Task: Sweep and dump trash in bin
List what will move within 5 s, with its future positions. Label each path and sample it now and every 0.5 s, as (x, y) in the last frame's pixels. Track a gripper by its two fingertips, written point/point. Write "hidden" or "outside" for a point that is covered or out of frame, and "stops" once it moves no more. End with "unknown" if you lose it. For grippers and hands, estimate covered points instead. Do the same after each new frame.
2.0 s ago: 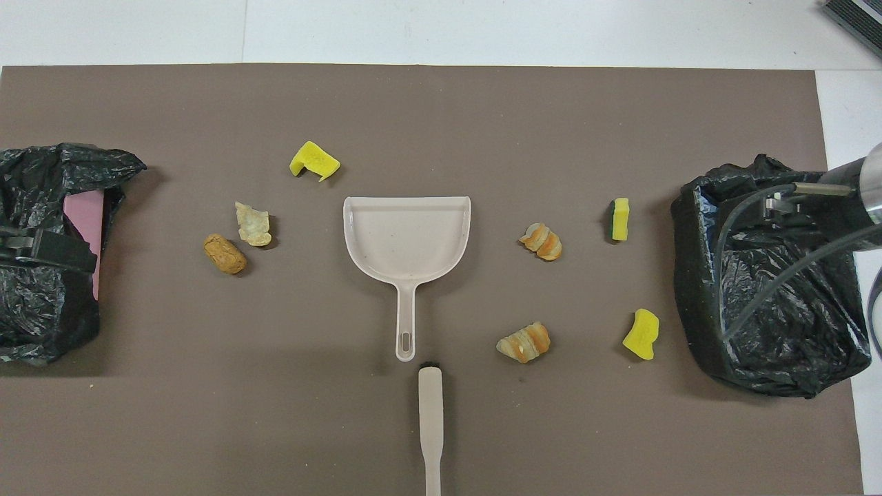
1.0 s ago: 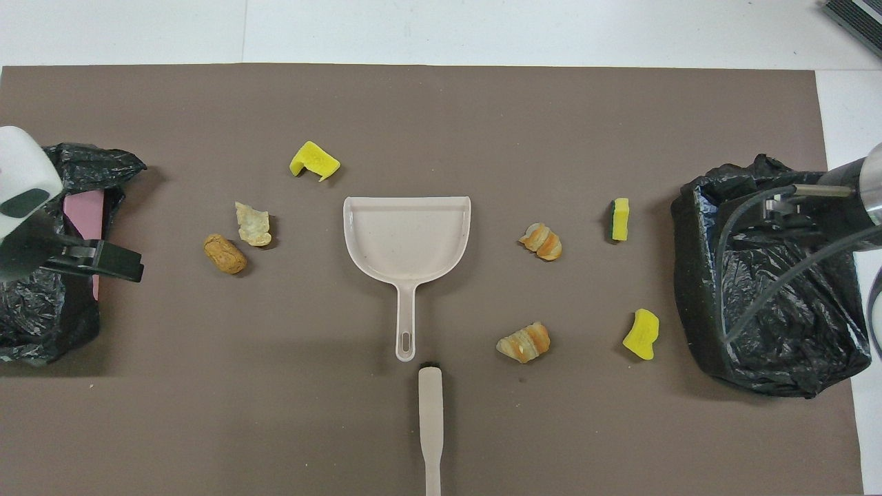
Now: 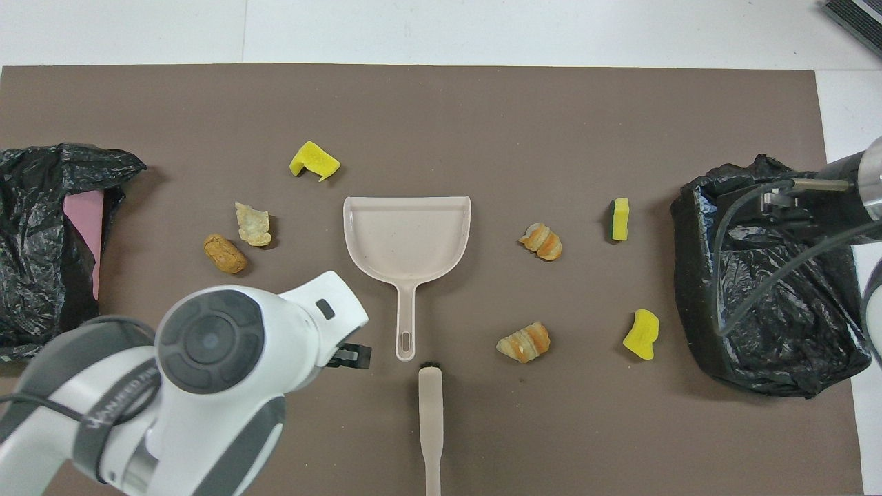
beige dustpan: (407, 251) (407, 251) (407, 251) (407, 251) (407, 251) (407, 251) (412, 251) (416, 251) (424, 236) (439, 214) (446, 213)
beige hand brush: (431, 435) (431, 435) (431, 435) (431, 435) (428, 439) (405, 455) (376, 457) (353, 447) (307, 404) (246, 341) (218, 318)
robot's left gripper: (365, 363)/(304, 355) (441, 445)/(386, 436) (462, 479)/(408, 470) (453, 471)/(414, 466) (435, 471)/(421, 470) (414, 486)/(399, 485) (374, 489)/(359, 488) (332, 442)/(316, 443) (285, 391)/(269, 392) (232, 324)/(216, 326) (184, 303)/(169, 305)
robot's right gripper: (792, 225)/(716, 218) (696, 206)/(627, 205) (568, 218)/(506, 211) (486, 252)/(430, 245) (444, 293)/(393, 288) (441, 315)/(392, 312) (425, 319)/(406, 318) (434, 298)/(416, 298) (486, 262)/(470, 269) (528, 239)/(519, 254) (532, 212)/(528, 228)

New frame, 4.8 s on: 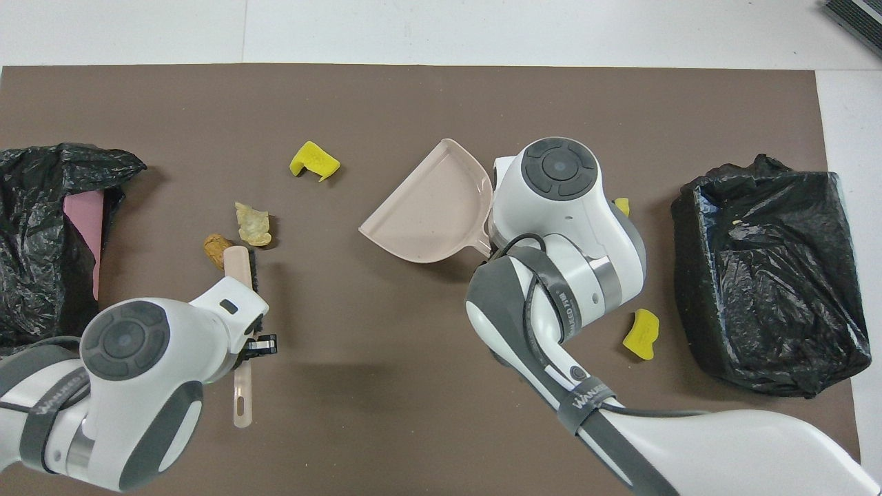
beige dustpan: (441, 215) (455, 208) (459, 228) (445, 236) (442, 237) (442, 237) (442, 237) (442, 235) (441, 234) (440, 237) (445, 231)
beige hand brush: (241, 333) (174, 287) (281, 260) (373, 278) (392, 270) (292, 209) (277, 205) (303, 224) (355, 256) (380, 267) (347, 252)
yellow-green sponge piece: (314, 160) (314, 160) (314, 160) (314, 160) (314, 160) (314, 160) (334, 169) (363, 185) (398, 200) (415, 200) (419, 195)
pale bread chunk: (252, 225) (252, 225) (323, 212) (407, 216) (425, 215) (426, 215) (426, 215) (427, 213) (436, 214) (449, 219) (452, 214)
brown nugget: (225, 254) (225, 254) (309, 256) (395, 280) (414, 280) (408, 277) (407, 277) (406, 275) (415, 273) (436, 277) (440, 272)
robot's left gripper: (185, 309)/(169, 311) (226, 285)/(212, 286) (295, 274)/(281, 274) (386, 297)/(373, 297) (386, 268)/(371, 269) (291, 221)/(277, 221) (266, 214)/(253, 211) (296, 243)/(286, 235) (358, 285)/(348, 277) (388, 295)/(376, 288) (339, 266)/(325, 263)
robot's right gripper: (532, 218)/(526, 234) (539, 205)/(539, 222) (534, 207)/(535, 224) (521, 215)/(523, 232) (520, 216)/(522, 233) (520, 217)/(522, 233) (521, 217)/(522, 234) stops

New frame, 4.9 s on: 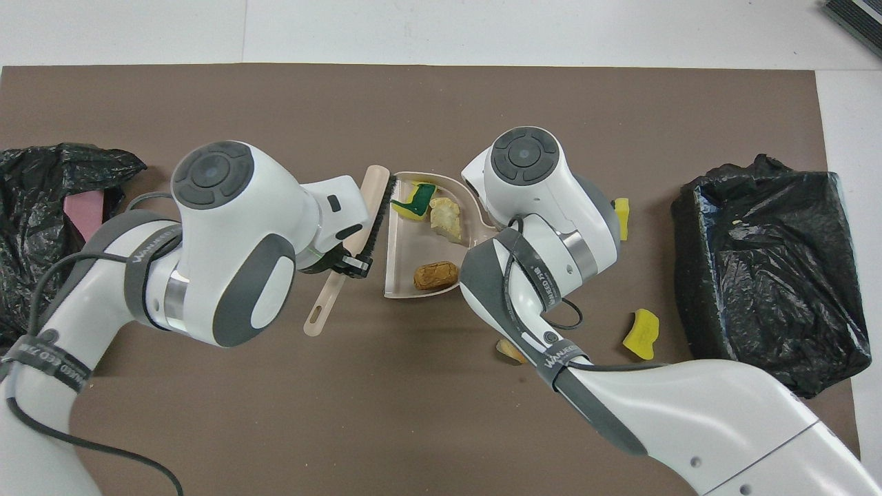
beige dustpan: (440, 237) (465, 207) (609, 209) (747, 244) (812, 273) (830, 289) (843, 292) (859, 284) (824, 246) (695, 179) (558, 146)
beige hand brush: (351, 248) (329, 266) (360, 364) (378, 407) (383, 414) stops
yellow-green sponge piece: (413, 201) (440, 171) (572, 172) (707, 210) (770, 238) (774, 250) (768, 250) (764, 242) (755, 236) hidden hidden
pale bread chunk: (446, 219) (473, 192) (613, 194) (750, 230) (815, 257) (790, 282) (748, 294) (743, 293) (743, 293) hidden hidden
brown nugget: (436, 277) (458, 251) (604, 261) (740, 295) (806, 321) (793, 334) (753, 335) (741, 333) (741, 333) hidden hidden
robot's left gripper: (348, 266)/(334, 261) (333, 301)/(318, 302) (373, 379)/(358, 381) (392, 432)/(378, 434) (397, 432)/(376, 436) (394, 357)/(342, 372) (346, 270)/(293, 280) (279, 220)/(223, 226) (268, 217)/(209, 221) (219, 194)/(153, 199) (130, 201)/(58, 202)
robot's right gripper: (519, 227)/(518, 243) (577, 193)/(575, 211) (713, 196)/(713, 216) (870, 243)/(872, 265) outside outside outside outside outside (823, 190)/(814, 215) (633, 183)/(616, 199)

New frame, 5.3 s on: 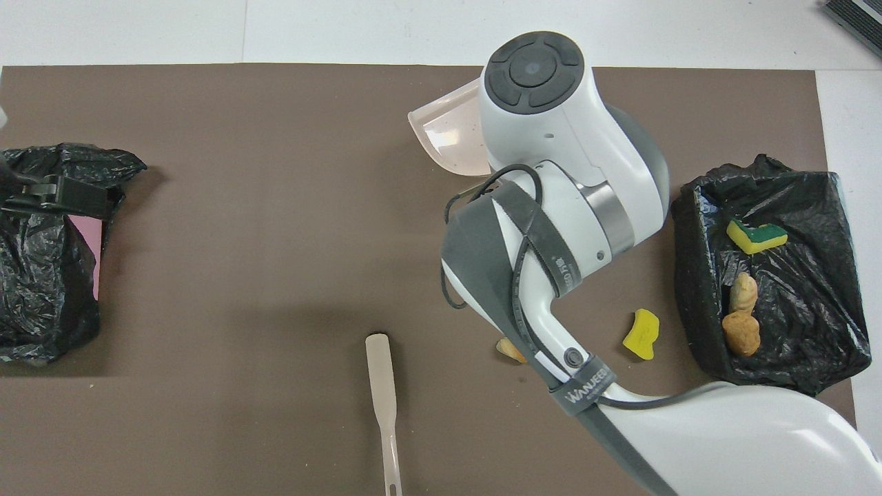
beige dustpan: (470, 132) (432, 151) (396, 179) (391, 188) (391, 194) (391, 194) (391, 194) (391, 194) (391, 194) (390, 192) (381, 184)
robot's left gripper: (103, 209)/(26, 208) (96, 229)/(18, 226) (104, 264)/(28, 260) (108, 270)/(32, 266) (108, 270)/(32, 264) (172, 250)/(103, 237) (278, 241)/(218, 225) (363, 237)/(307, 229) (412, 244)/(361, 242) (404, 246)/(371, 245) (388, 241)/(371, 241)
robot's right gripper: (541, 198)/(521, 207) (447, 223)/(428, 224) (406, 242)/(388, 242) (398, 250)/(381, 249) (402, 255)/(366, 253) (430, 300)/(371, 301) (426, 415)/(362, 426) (424, 457)/(367, 471) (416, 457)/(363, 469) (410, 461)/(378, 469) (401, 468)/(386, 472)

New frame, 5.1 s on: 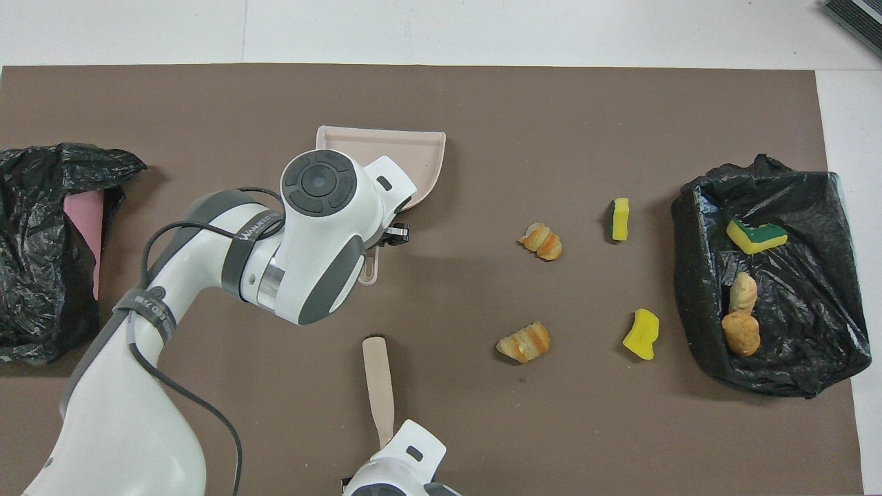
beige dustpan: (379, 182) (326, 168) (294, 194) (299, 218) (304, 243) (368, 291) (407, 326) (420, 332) (419, 321) (414, 300) (406, 288)
beige hand brush: (382, 416) (470, 390) (586, 378) (631, 378) (674, 379) (629, 379) (557, 357) (485, 370) (473, 358) (530, 304) (624, 238)
large striped croissant: (524, 342) (524, 342) (524, 342) (524, 342) (524, 342) (524, 342) (518, 343) (454, 361) (433, 355) (432, 336) (425, 323)
curved yellow sponge piece: (641, 333) (641, 333) (641, 333) (641, 333) (641, 333) (617, 331) (543, 306) (467, 320) (436, 314) (430, 294) (418, 281)
robot's left gripper: (379, 237)/(362, 236) (297, 232)/(280, 225) (228, 245)/(216, 231) (211, 252)/(204, 235) (240, 274)/(239, 256) (292, 298)/(293, 280) (332, 339)/(332, 321) (350, 350)/(348, 332) (352, 335)/(349, 318) (339, 319)/(335, 302) (337, 317)/(331, 301)
robot's right gripper: (401, 468)/(386, 471) (474, 452)/(456, 452) (583, 438)/(565, 434) (654, 430)/(636, 424) (671, 438)/(654, 433) (634, 426)/(618, 422) (564, 401)/(549, 398) (495, 419)/(481, 418) (484, 404)/(469, 405) (578, 323)/(562, 326) (662, 268)/(646, 271)

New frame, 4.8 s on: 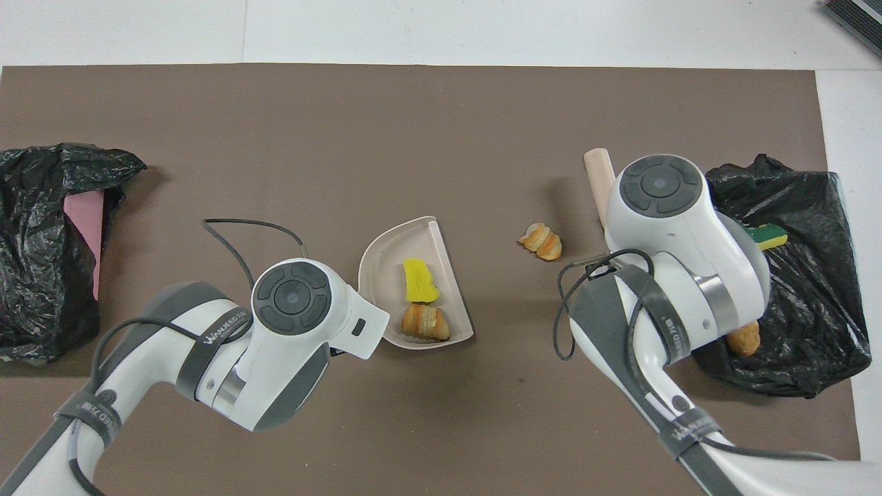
beige dustpan: (407, 288) (405, 289) (404, 290) (404, 291) (405, 289) (405, 276) (389, 263) (355, 240) (280, 217) (162, 209) (77, 227)
beige hand brush: (616, 240) (638, 235) (600, 255) (515, 294) (454, 324) (511, 292) (519, 342) (503, 383) (468, 406) (428, 431) (427, 431)
small striped croissant: (540, 242) (540, 242) (515, 244) (471, 248) (417, 280) (415, 260) (399, 248) (367, 225) (296, 200) (183, 191) (102, 208)
large striped croissant: (425, 322) (425, 323) (425, 324) (426, 324) (421, 329) (416, 315) (402, 304) (368, 283) (294, 264) (177, 260) (92, 277)
narrow yellow-green sponge piece: hidden (627, 218) (578, 239) (489, 276) (436, 302) (438, 281) (422, 269) (388, 246) (313, 223) (195, 218) (111, 237)
curved yellow sponge piece: (419, 281) (415, 282) (414, 283) (415, 284) (392, 296) (389, 283) (374, 271) (339, 249) (265, 225) (150, 218) (65, 234)
robot's left gripper: (337, 317)/(332, 301) (336, 326)/(329, 310) (337, 327)/(330, 311) (338, 328)/(331, 312) (341, 323)/(336, 306) (336, 305)/(331, 288) (315, 290)/(311, 274) (250, 256)/(247, 238) (149, 235)/(146, 215) (49, 240)/(46, 220) outside
robot's right gripper: (639, 277)/(623, 281) (671, 269)/(656, 272) (619, 286)/(604, 289) (541, 333)/(528, 337) (490, 366)/(477, 372) (531, 345)/(516, 350) (550, 411)/(532, 417) (519, 457)/(501, 461) (461, 482)/(445, 484) (448, 490)/(433, 491) (438, 490)/(423, 490)

